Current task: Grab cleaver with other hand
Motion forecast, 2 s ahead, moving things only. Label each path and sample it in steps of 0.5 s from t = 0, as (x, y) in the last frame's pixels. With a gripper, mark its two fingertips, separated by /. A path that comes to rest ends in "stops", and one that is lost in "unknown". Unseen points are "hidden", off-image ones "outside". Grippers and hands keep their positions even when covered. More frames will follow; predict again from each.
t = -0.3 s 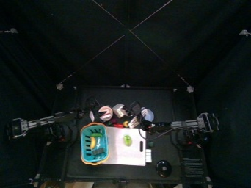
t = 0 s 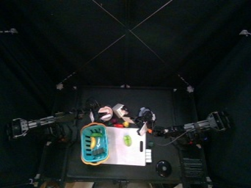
small cleaver: (130, 120) (130, 123) (131, 126) stops
robot's left gripper: (105, 107)/(108, 115) (110, 116)/(110, 125) (120, 119)/(118, 128) (126, 120)/(124, 129) (126, 122)/(126, 126)
robot's right gripper: (133, 121)/(135, 119) (141, 126)/(142, 122) (140, 128)/(141, 124) stops

